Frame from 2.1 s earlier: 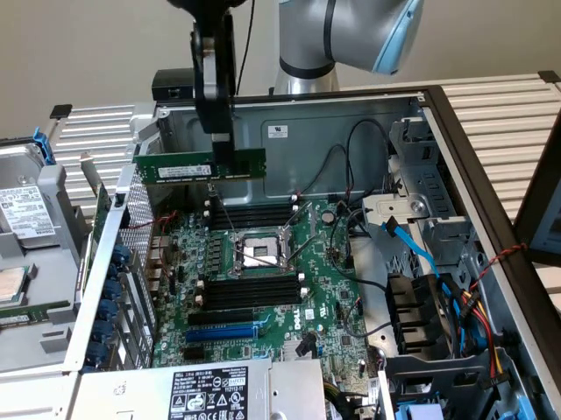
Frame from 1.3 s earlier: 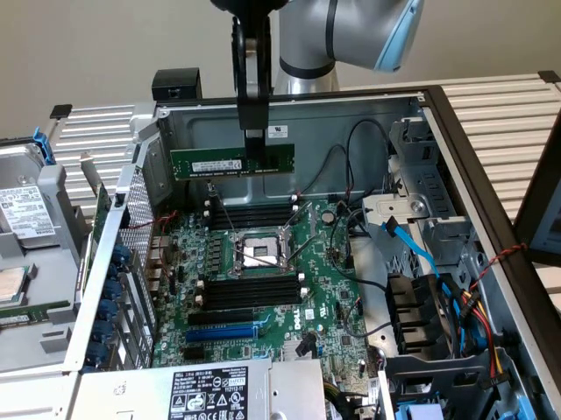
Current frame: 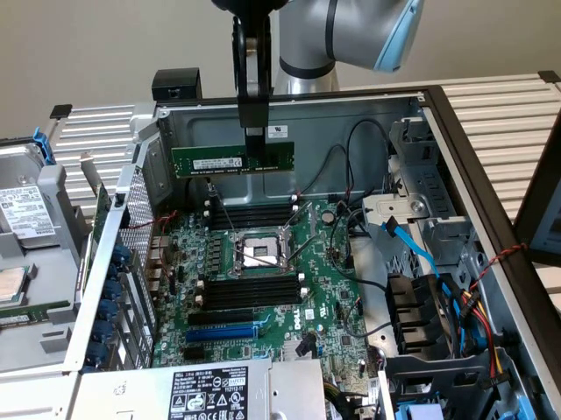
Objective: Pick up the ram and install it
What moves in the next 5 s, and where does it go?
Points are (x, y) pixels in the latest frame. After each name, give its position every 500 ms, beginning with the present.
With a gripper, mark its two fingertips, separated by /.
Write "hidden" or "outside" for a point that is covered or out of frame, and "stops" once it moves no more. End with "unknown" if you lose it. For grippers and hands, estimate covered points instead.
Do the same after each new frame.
green RAM stick: (233, 160) (233, 160) (234, 167) (235, 175) (237, 184) (239, 192) (240, 199) (241, 206) (242, 213) (243, 220) (244, 227)
black robot gripper: (256, 160)/(256, 157) (256, 160)/(256, 157) (256, 167)/(256, 163) (257, 175)/(257, 171) (258, 183)/(258, 179) (259, 191)/(259, 187) (261, 198)/(261, 195) (261, 205)/(261, 202) (262, 212)/(262, 209) (263, 219)/(263, 216) (263, 226)/(263, 223)

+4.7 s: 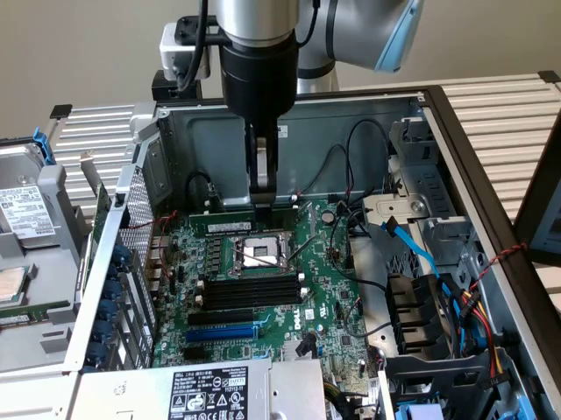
green RAM stick: (244, 223) (245, 230) (246, 236) (246, 243) (247, 250) (248, 256) (250, 262) (250, 268) (250, 272) stops
black robot gripper: (263, 222)/(263, 219) (264, 229)/(264, 225) (264, 236)/(264, 232) (265, 242)/(265, 239) (266, 249)/(266, 245) (267, 255)/(267, 252) (268, 261)/(268, 258) (268, 267)/(268, 263) (269, 271)/(269, 267) stops

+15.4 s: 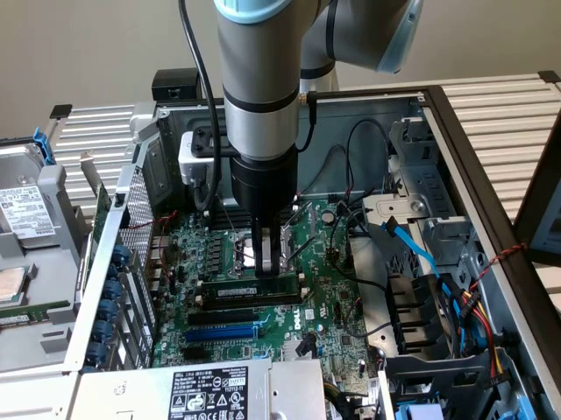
black robot gripper: (267, 289)/(267, 284) (267, 290)/(267, 283) (267, 291)/(267, 281) (267, 292)/(267, 280) (267, 291)/(267, 279) stops

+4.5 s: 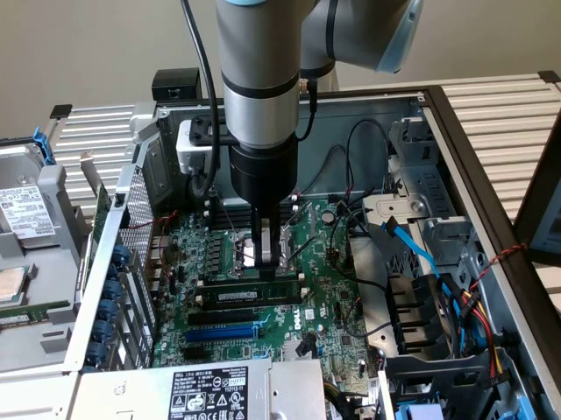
black robot gripper: (267, 282)/(267, 274) (267, 281)/(267, 275) (267, 280)/(267, 276) (265, 281)/(265, 278) (262, 282)/(262, 279) (259, 283)/(259, 280) (259, 285)/(259, 282) stops

